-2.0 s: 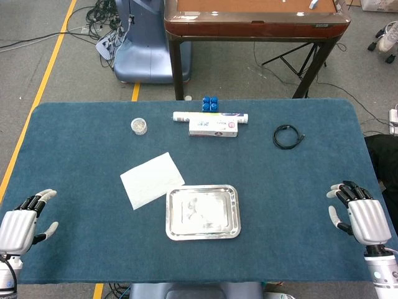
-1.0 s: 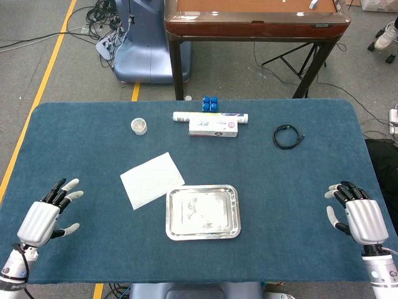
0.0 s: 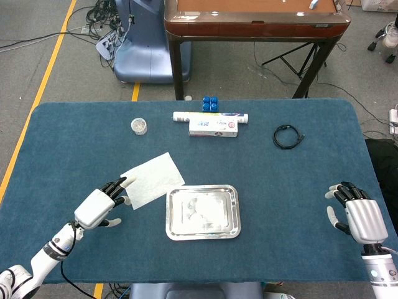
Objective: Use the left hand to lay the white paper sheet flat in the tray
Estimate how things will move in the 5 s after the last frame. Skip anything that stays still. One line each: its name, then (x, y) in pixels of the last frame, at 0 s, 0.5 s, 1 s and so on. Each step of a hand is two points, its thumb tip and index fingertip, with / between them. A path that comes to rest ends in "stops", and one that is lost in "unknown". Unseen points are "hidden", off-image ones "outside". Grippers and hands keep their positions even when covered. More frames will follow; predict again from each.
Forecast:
left robot hand: (121, 221)/(129, 204) (132, 215)/(141, 199) (132, 210)/(139, 197) (128, 208)/(135, 195) (125, 206)/(131, 193) (124, 206)/(130, 192) (127, 206)/(132, 192) (128, 205)/(133, 192) (129, 205)/(134, 193) stops

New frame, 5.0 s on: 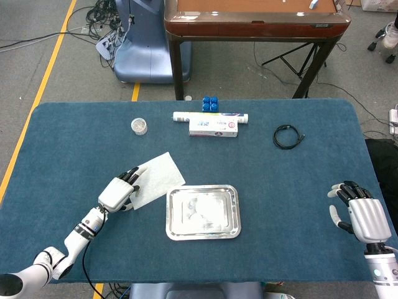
white paper sheet: (152, 180) (153, 180) (153, 179) (154, 179) (156, 176) (155, 175) (153, 176) (155, 180) (159, 187) (164, 200) (170, 212)
left robot hand: (132, 204)/(136, 196) (133, 204)/(136, 196) (134, 204)/(135, 197) (135, 203)/(135, 198) (138, 200)/(137, 197) (137, 199)/(136, 196) (136, 198)/(134, 196) (138, 202)/(136, 199) (143, 211)/(142, 208) (151, 226)/(149, 223) (156, 240)/(153, 239)

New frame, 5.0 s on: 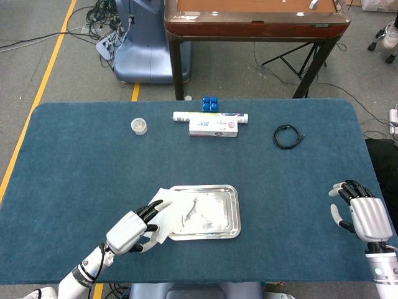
white paper sheet: (170, 212) (169, 213) (172, 217) (177, 223) (178, 222) (174, 215) (170, 213) (172, 212) (180, 214) (189, 220) (196, 230)
left robot hand: (156, 240)/(153, 239) (158, 240)/(155, 238) (168, 242)/(164, 241) (181, 248)/(177, 247) (187, 246)/(183, 244) (187, 231)/(184, 230) (186, 217)/(182, 216) (190, 212)/(186, 211) (196, 215)/(193, 214) (204, 230)/(200, 228) (208, 248)/(204, 247)

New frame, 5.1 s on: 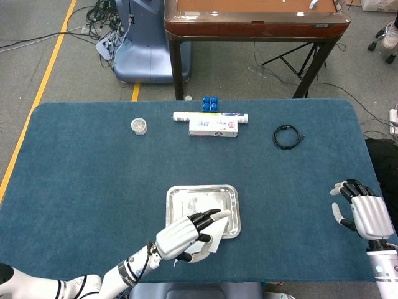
white paper sheet: (198, 232) (195, 226) (188, 223) (183, 220) (183, 223) (184, 222) (185, 217) (188, 213) (193, 210) stops
left robot hand: (209, 252)/(204, 251) (199, 257)/(193, 255) (187, 254)/(183, 252) (176, 250)/(173, 248) (173, 255)/(171, 252) (173, 253)/(171, 250) (173, 249)/(170, 246) (172, 247)/(177, 234) (170, 247)/(190, 217) (170, 235)/(187, 212) (173, 227)/(188, 217)

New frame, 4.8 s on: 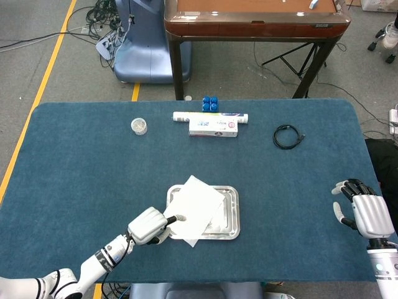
white paper sheet: (193, 210) (193, 210) (193, 210) (193, 210) (194, 211) (194, 212) (195, 215) (197, 219) stops
left robot hand: (170, 229)/(185, 219) (178, 222)/(192, 212) (184, 215)/(197, 204) (182, 213)/(193, 201) (184, 214)/(195, 202) (187, 218)/(198, 206) (190, 222)/(201, 211) (194, 227)/(206, 217) (191, 220)/(202, 209) (187, 214)/(198, 202) (187, 213)/(196, 200)

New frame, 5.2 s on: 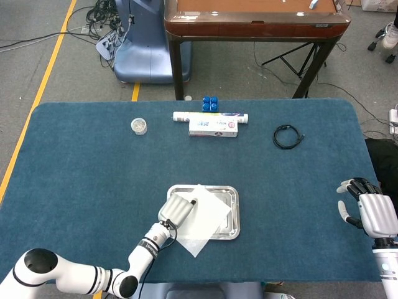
white paper sheet: (198, 220) (202, 221) (206, 221) stops
left robot hand: (187, 213)/(197, 200) (192, 215)/(202, 201) (198, 215)/(207, 202) (202, 215)/(212, 201) (201, 217)/(211, 203) (195, 224)/(206, 211) (188, 233)/(199, 220) (187, 237)/(198, 224) (184, 236)/(195, 224) stops

